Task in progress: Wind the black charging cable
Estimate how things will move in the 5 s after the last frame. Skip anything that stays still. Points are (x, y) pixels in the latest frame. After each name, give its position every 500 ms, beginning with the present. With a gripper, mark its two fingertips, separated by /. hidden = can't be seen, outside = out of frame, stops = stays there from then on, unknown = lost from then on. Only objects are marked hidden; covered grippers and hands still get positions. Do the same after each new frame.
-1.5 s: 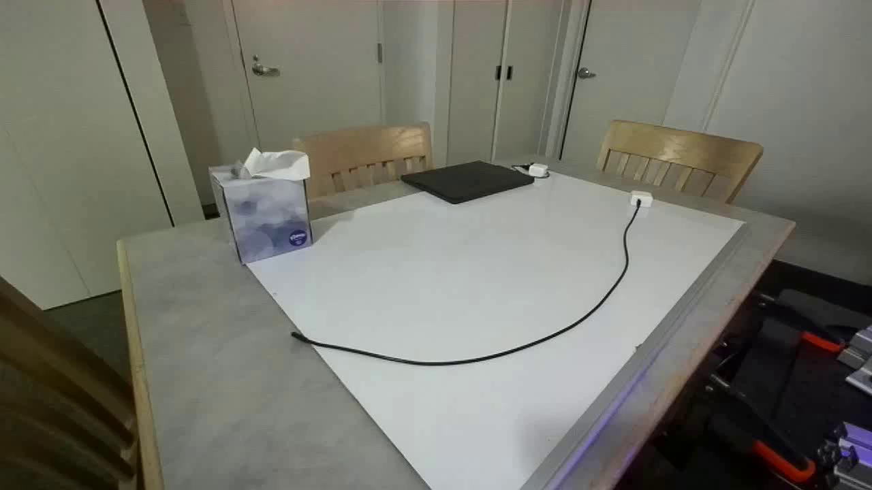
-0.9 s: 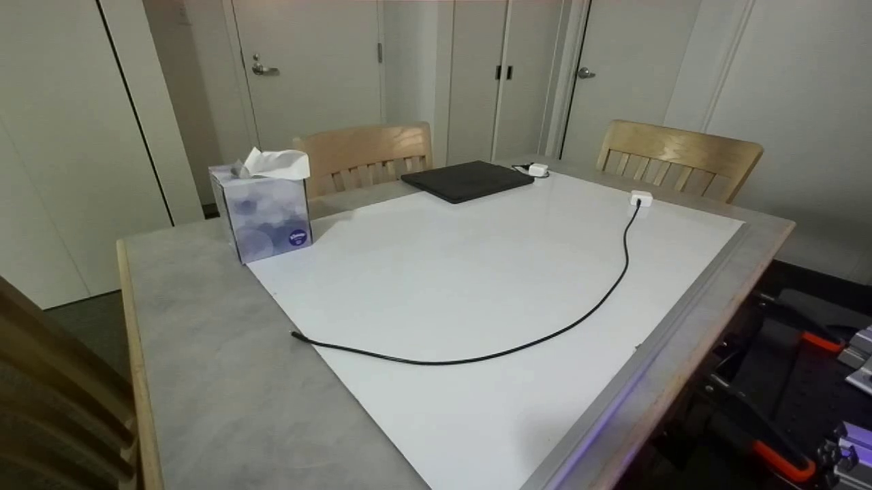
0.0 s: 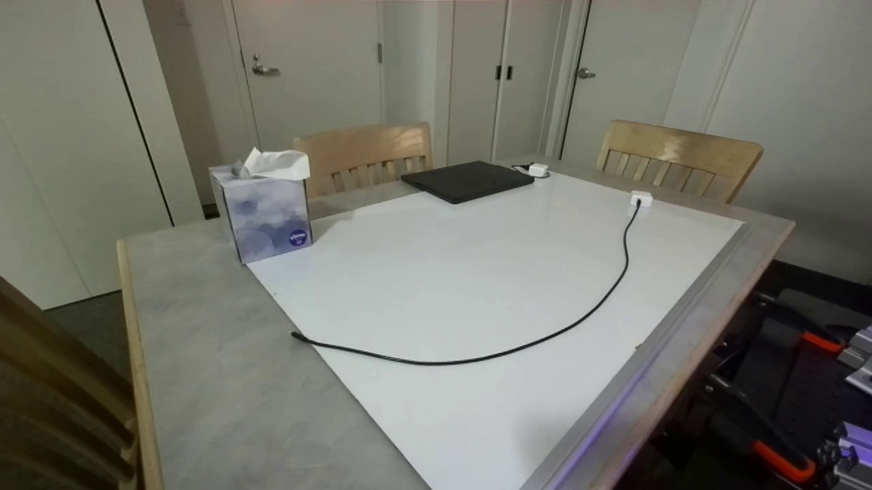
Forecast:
gripper: outside outside outside (694, 20)/(662, 9) (664, 60)/(631, 47) (651, 96)/(618, 83) (655, 118)/(621, 104) (653, 114)/(622, 96) (644, 123)/(607, 118) (655, 129)/(615, 126) (671, 148)/(629, 147)

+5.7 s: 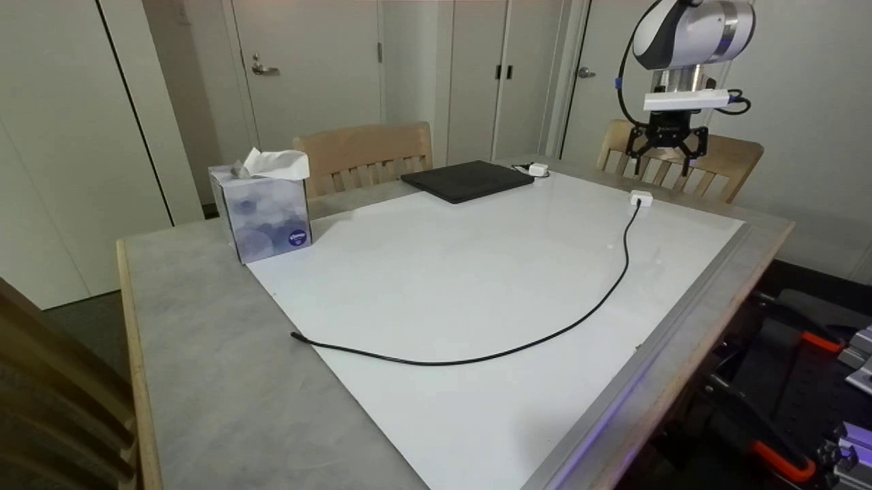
black charging cable: (531, 344) (531, 344) (531, 344) (531, 344) (531, 344) (531, 344) (531, 344) (533, 348) (535, 359) stops
white charger plug: (642, 199) (642, 199) (642, 199) (642, 199) (642, 199) (642, 199) (641, 198) (632, 197) (612, 195) (600, 194) (594, 195)
gripper: (683, 176)/(640, 175) (667, 189)/(626, 181) (665, 183)/(626, 176) (668, 195)/(628, 189) (666, 199)/(627, 192) (666, 201)/(627, 195) (654, 202)/(633, 199) (648, 198)/(627, 196) (622, 197)/(603, 198) (611, 196)/(593, 197) (606, 192)/(590, 197)

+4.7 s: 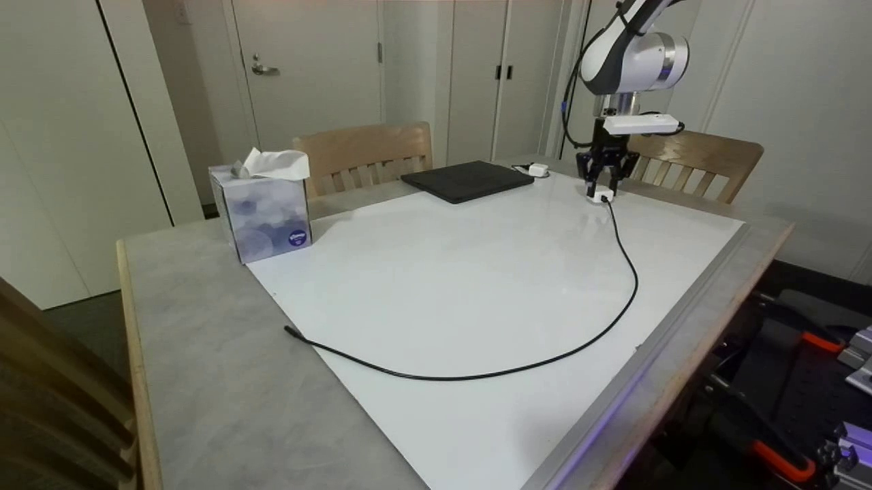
black charging cable: (537, 363) (539, 366) (543, 368) (546, 369) (550, 370) (553, 369) (556, 368) (563, 366) stops
white charger plug: (601, 195) (591, 196) (577, 200) (563, 204) (547, 209) (539, 210) (527, 212) (491, 219) (485, 222) (492, 227) (492, 230)
gripper: (611, 195)/(593, 197) (600, 194)/(586, 200) (571, 203)/(563, 209) (561, 203)/(555, 209) (551, 203)/(550, 212) (542, 204)/(543, 214) (530, 205)/(534, 215) (483, 215)/(492, 225) (480, 217)/(491, 227) (484, 225)/(502, 230) (483, 227)/(505, 228)

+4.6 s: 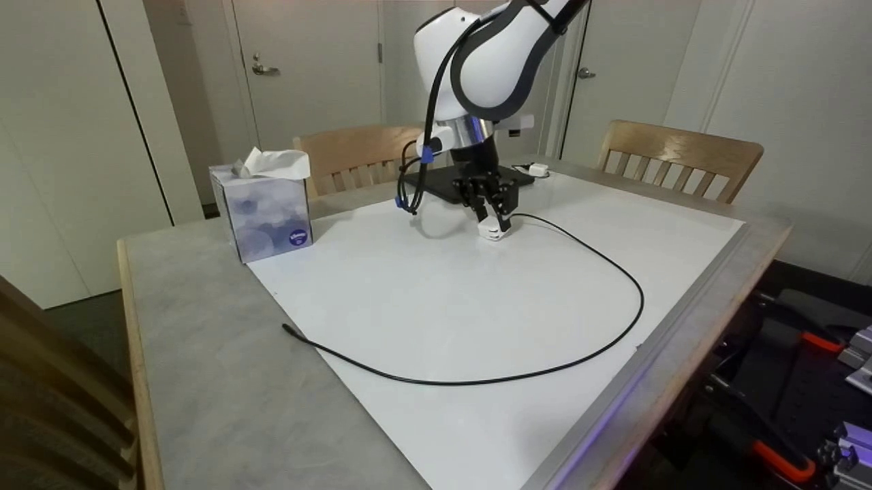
white charger plug: (493, 229) (491, 230) (489, 232) (493, 234) (513, 236) (527, 235) (531, 237) stops
gripper: (485, 225)/(504, 229) (479, 226)/(501, 229) (478, 228)/(501, 230) (480, 236)/(505, 233) (496, 240)/(521, 233) (514, 237)/(538, 230) (517, 238)/(542, 234) (518, 245)/(552, 239) (511, 243)/(560, 236) (501, 230)/(553, 226) (510, 234)/(562, 229)

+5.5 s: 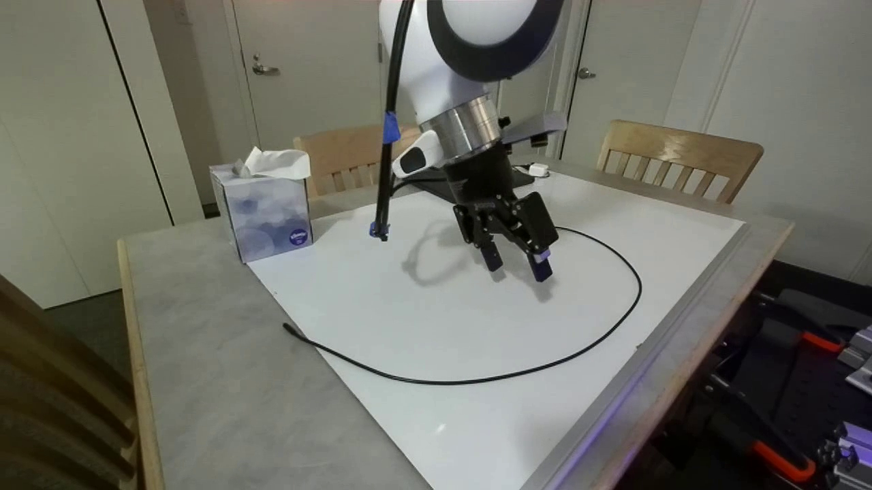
gripper: (497, 268)/(544, 276) (481, 277)/(523, 292) (448, 274)/(472, 306) (403, 257)/(403, 295) (397, 256)/(395, 295) (385, 258)/(365, 300) (354, 269)/(327, 316) (325, 277)/(293, 324) (305, 315)/(258, 372) (318, 298)/(269, 347) (326, 290)/(278, 335)

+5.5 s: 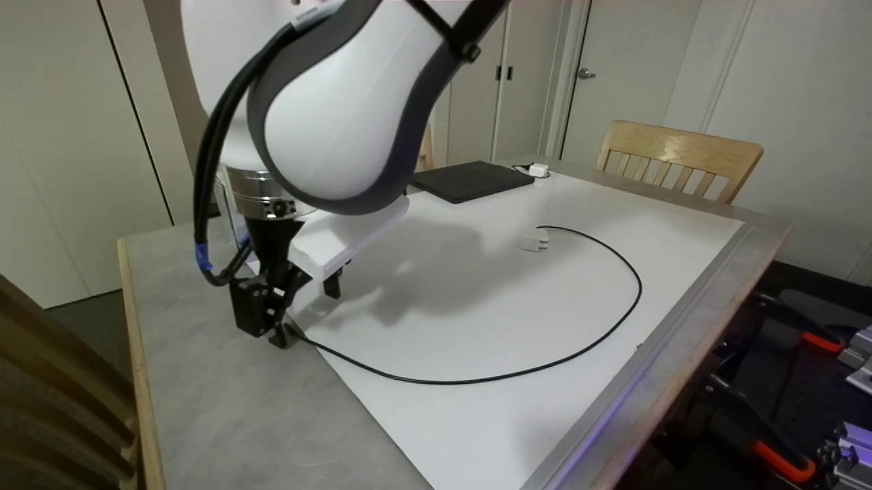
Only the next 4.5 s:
black charging cable: (565, 359) (565, 359) (567, 359) (567, 359) (567, 359) (567, 355) (567, 348) (569, 345) stops
gripper: (328, 297)/(280, 342) (316, 310)/(286, 339) (296, 325)/(292, 329) (295, 326)/(292, 329) (293, 324)/(290, 327) (283, 322)/(279, 325) (309, 274)/(306, 276) (306, 279)/(303, 281) (342, 261)/(339, 263) (382, 240)/(379, 242)

